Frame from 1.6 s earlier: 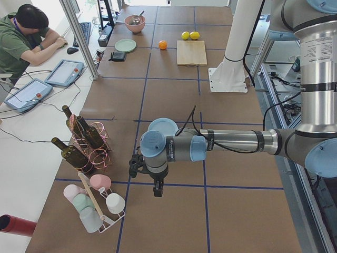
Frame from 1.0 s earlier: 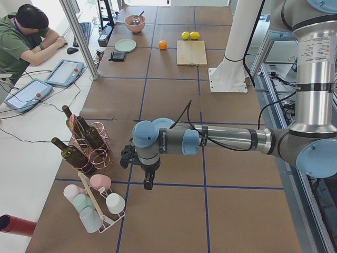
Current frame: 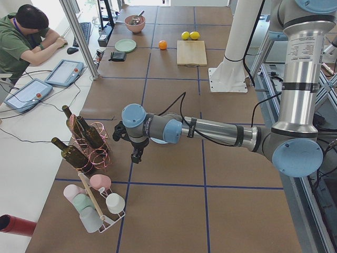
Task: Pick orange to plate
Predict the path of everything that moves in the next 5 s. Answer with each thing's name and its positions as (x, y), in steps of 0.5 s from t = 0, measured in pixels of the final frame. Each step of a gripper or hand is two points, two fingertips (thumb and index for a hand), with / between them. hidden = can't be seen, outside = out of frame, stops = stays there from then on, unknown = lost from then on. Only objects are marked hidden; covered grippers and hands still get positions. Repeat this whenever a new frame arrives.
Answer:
light blue plate: (163, 131) (163, 131) (163, 131) (163, 131) (163, 131) (163, 131) (163, 131) (163, 131) (158, 120) (152, 104) (155, 89)
left gripper: (135, 163)/(137, 160) (143, 158)/(144, 155) (150, 154)/(152, 151) (158, 150)/(158, 147) (161, 151)/(162, 148) (164, 150)/(164, 148) (164, 149)/(165, 146) (165, 147)/(166, 145) (161, 135)/(161, 133) (153, 118)/(154, 116) (158, 100)/(159, 99)
right gripper: (168, 4)/(169, 3) (166, 5)/(166, 4) (163, 7)/(163, 6) (161, 8)/(161, 7) stops

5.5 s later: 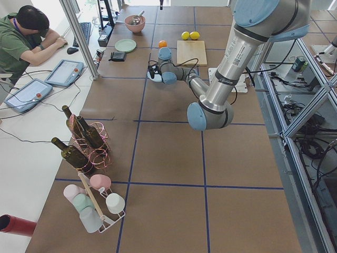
orange: (163, 45) (163, 45) (163, 45) (163, 45) (163, 45) (163, 45) (163, 45) (163, 45) (162, 45) (159, 46) (159, 55)
left gripper: (164, 82)/(164, 81) (159, 86)/(160, 85) (155, 90)/(156, 89) (151, 94)/(153, 92) (148, 96)/(149, 94) (145, 98)/(146, 96) (145, 98)/(146, 96) (145, 98)/(146, 96) (142, 100)/(144, 98) (136, 106)/(138, 104) (132, 118)/(134, 115)
right gripper: (161, 10)/(162, 9) (162, 18)/(162, 17) (162, 26)/(162, 24) (162, 34)/(163, 32) (162, 40)/(162, 38) (162, 46)/(162, 43) (162, 46)/(162, 43) (162, 47)/(162, 44) (162, 46)/(162, 44) (160, 48)/(160, 45) (160, 57)/(160, 54)

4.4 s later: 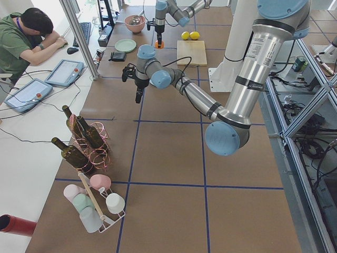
orange: (159, 44) (159, 53) (159, 62) (160, 70) (160, 74) stops
left gripper: (137, 103)/(139, 102) (133, 115)/(135, 113) (128, 127)/(131, 124) (125, 137)/(127, 134) (124, 139)/(127, 136) (124, 143)/(127, 139) (125, 149)/(127, 145) (125, 155)/(128, 151) (128, 164)/(130, 160) (134, 178)/(137, 174) (139, 187)/(141, 183)
right gripper: (160, 46)/(160, 43) (160, 55)/(160, 52) (160, 64)/(160, 61) (160, 72)/(160, 69) (160, 76)/(160, 72) (159, 69)/(159, 66) (157, 52)/(157, 49) (155, 34)/(155, 32) (155, 20)/(156, 18) (160, 12)/(160, 10) (163, 6)/(163, 5)
hand on the left: (32, 50)/(30, 52) (32, 50)/(30, 52) (32, 50)/(30, 52) (32, 50)/(30, 52) (32, 50)/(30, 52) (31, 48)/(28, 50) (28, 43)/(25, 44) (25, 38)/(21, 38) (25, 37)/(21, 37) (28, 42)/(25, 44) (31, 46)/(29, 49)

